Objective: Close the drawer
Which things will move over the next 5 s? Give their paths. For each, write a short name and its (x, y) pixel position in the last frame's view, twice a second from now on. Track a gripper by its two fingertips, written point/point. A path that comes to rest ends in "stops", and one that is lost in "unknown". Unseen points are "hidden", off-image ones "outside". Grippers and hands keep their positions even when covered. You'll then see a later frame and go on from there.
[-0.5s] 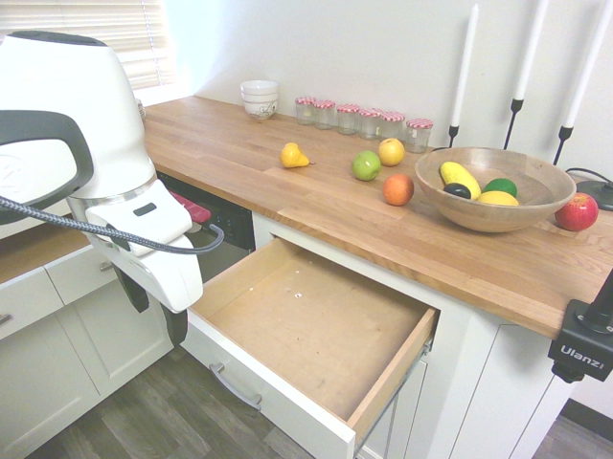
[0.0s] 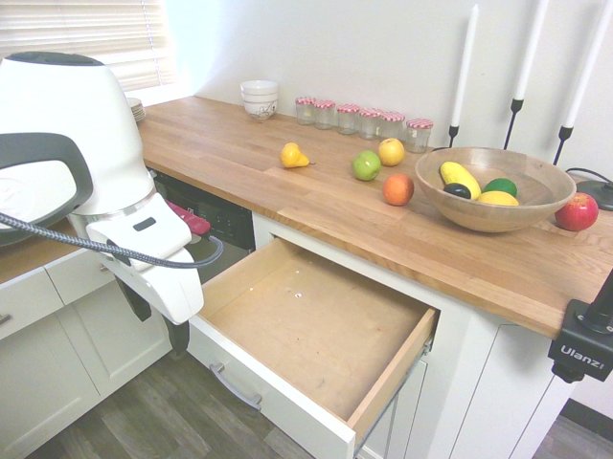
white wooden drawer with metal handle: (306, 338) (306, 338) (306, 338) (306, 338) (306, 338) (306, 338) (307, 337) (312, 332) (332, 313) (353, 294) (366, 282)
gripper: (185, 351)/(152, 322) (197, 405)/(166, 376) (209, 446)/(179, 416) (220, 449)/(191, 420) (218, 444)/(194, 419) (214, 436)/(203, 425) (212, 425)/(211, 424) (238, 403)/(238, 403) (270, 369)/(270, 369) (295, 337)/(295, 337) (313, 321)/(313, 321)

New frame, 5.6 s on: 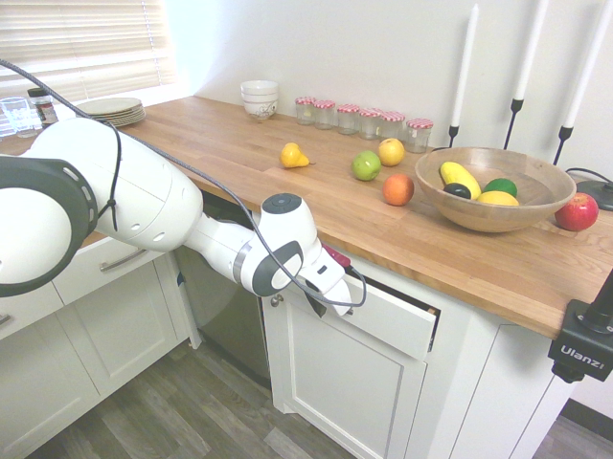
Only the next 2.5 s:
gripper: (321, 311)/(321, 311) (324, 306)/(324, 306) (320, 315)/(320, 315) (283, 333)/(283, 333) (258, 321)/(258, 321) (188, 360)/(188, 360)

